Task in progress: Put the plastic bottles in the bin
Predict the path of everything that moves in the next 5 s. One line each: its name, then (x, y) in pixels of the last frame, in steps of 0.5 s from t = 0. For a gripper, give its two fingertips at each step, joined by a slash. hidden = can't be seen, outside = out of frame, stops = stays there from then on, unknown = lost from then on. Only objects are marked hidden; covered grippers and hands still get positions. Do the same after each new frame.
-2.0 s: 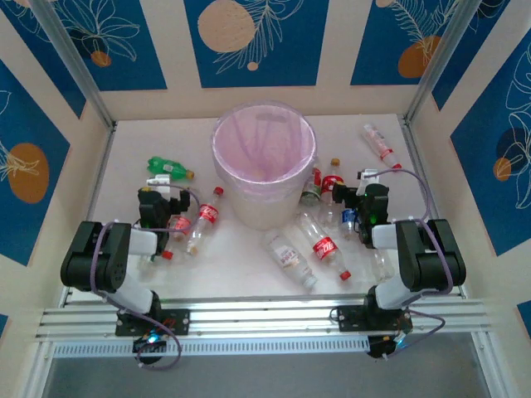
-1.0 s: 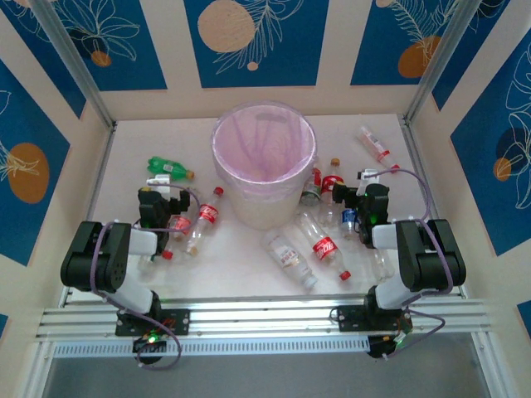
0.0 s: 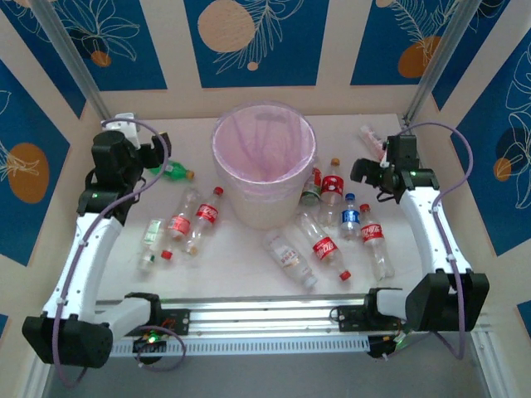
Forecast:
cola bottle with red cap: (375, 242) (375, 242) (372, 242) (368, 243) (375, 231) (371, 164) (330, 155) (281, 162) (253, 168) (257, 173) (261, 177)
robot's left gripper: (131, 140)/(162, 136) (177, 138)/(204, 140) (186, 146)/(213, 148) (194, 147)/(220, 149) (198, 147)/(222, 149) stops
robot's right gripper: (361, 173)/(392, 182) (364, 216)/(390, 225) (365, 222)/(385, 231) (362, 229)/(381, 239) (370, 222)/(385, 229) (378, 139)/(396, 147) (285, 84)/(301, 85) (234, 138)/(250, 136) (240, 167)/(255, 163) (236, 159)/(262, 151) (307, 105)/(338, 100)

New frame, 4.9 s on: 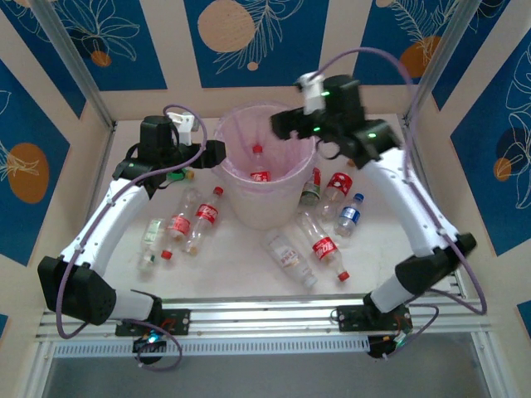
slim white-label bottle with red cap: (382, 146) (382, 145) (382, 145) (381, 143) (376, 148) (370, 161) (369, 167) (369, 171) (375, 166) (376, 132) (327, 90)
small blue-label bottle: (349, 216) (349, 216) (349, 216) (349, 216) (349, 216) (349, 216) (350, 217) (351, 217) (357, 219) stops
robot's right gripper: (276, 120)/(305, 111) (365, 127)/(392, 131) (372, 148)/(397, 155) (371, 146)/(393, 153) (369, 155)/(388, 161) (367, 143)/(391, 147) (357, 156)/(380, 157) (360, 169)/(381, 173) (367, 170)/(379, 173) (378, 132)/(390, 136) (306, 85)/(318, 83)

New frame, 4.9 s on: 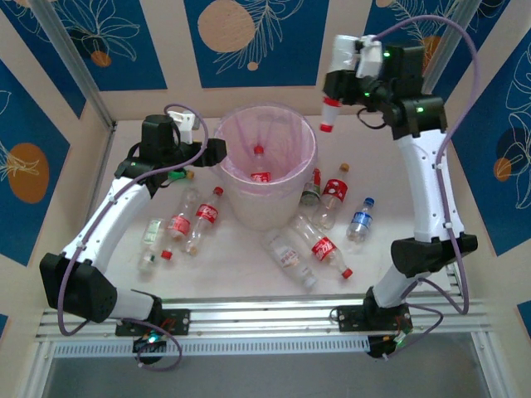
slim white-label bottle with red cap: (338, 81) (287, 125) (257, 159) (254, 175) (247, 182) stops
small blue-label bottle: (360, 221) (360, 221) (359, 221) (359, 221) (360, 221) (361, 221) (361, 221) (360, 221) (362, 221) (367, 215) (347, 181)
robot's right gripper: (327, 81)/(340, 81) (250, 139)/(261, 133) (249, 166)/(262, 160) (244, 167)/(265, 156) (253, 136)/(282, 122) (349, 158)/(381, 168) (357, 210)/(384, 225) (355, 209)/(378, 224) (357, 212)/(375, 223) (362, 211)/(376, 220) (362, 153)/(377, 162)

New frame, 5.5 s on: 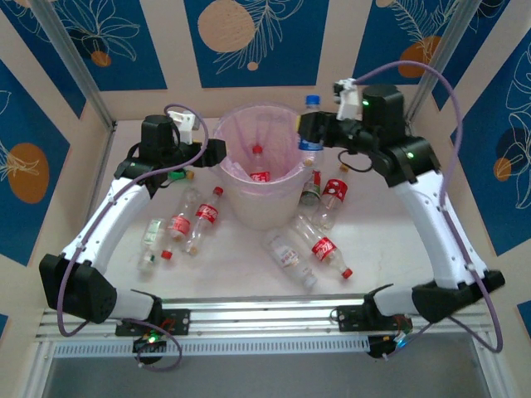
small blue-label bottle: (311, 132) (279, 149) (258, 165) hidden hidden hidden hidden hidden hidden hidden hidden
robot's right gripper: (299, 122)/(315, 123) (252, 140)/(267, 137) (247, 169)/(261, 164) (244, 179)/(264, 170) (239, 182)/(264, 170) (244, 158)/(272, 145) (291, 137)/(324, 129) (346, 164)/(375, 174) (339, 182)/(361, 193) (329, 187)/(352, 201) (326, 192)/(349, 206)

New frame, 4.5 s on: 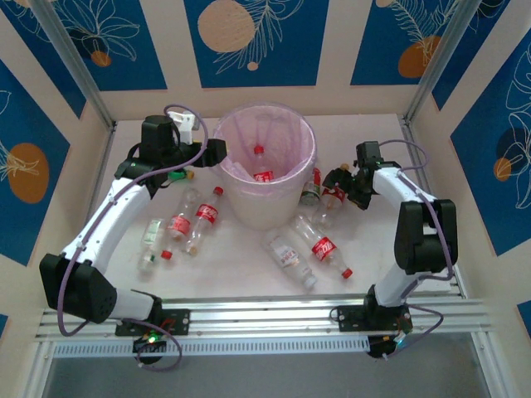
red-label bottle with yellow cap: (332, 197) (334, 198) (336, 200) (343, 190) (350, 180) (368, 143) (329, 109) (275, 120) (265, 143) (262, 163) (262, 163)
robot's right gripper: (329, 188)/(352, 202) (326, 192)/(349, 206) (327, 193)/(348, 205) (329, 194)/(346, 203) (337, 183)/(354, 192) (357, 137)/(377, 144) (312, 112)/(334, 109) (263, 124)/(283, 115) (257, 149)/(274, 139) (257, 161)/(277, 149) (257, 155)/(281, 140)

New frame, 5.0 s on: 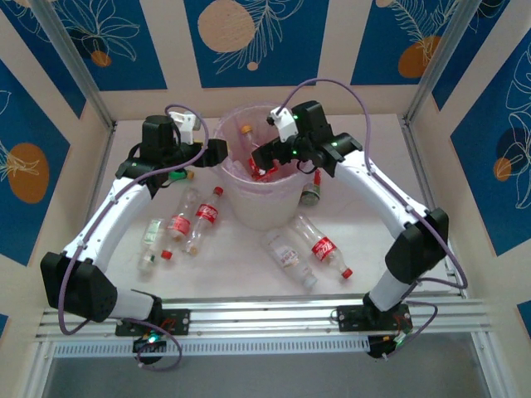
green-and-red-label bottle with white cap: (312, 180) (312, 180) (312, 180) (312, 180) (312, 180) (312, 180) (314, 180) (317, 181) (320, 182) (324, 177) (334, 150)
robot's right gripper: (257, 155)/(281, 140) (295, 126)/(326, 120) (348, 157)/(375, 166) (334, 167)/(354, 180) (308, 167)/(329, 180) (301, 169)/(322, 180) (306, 172)/(323, 181) (316, 172)/(331, 180) (319, 167)/(340, 176) (316, 178)/(332, 184) (330, 162)/(345, 167)

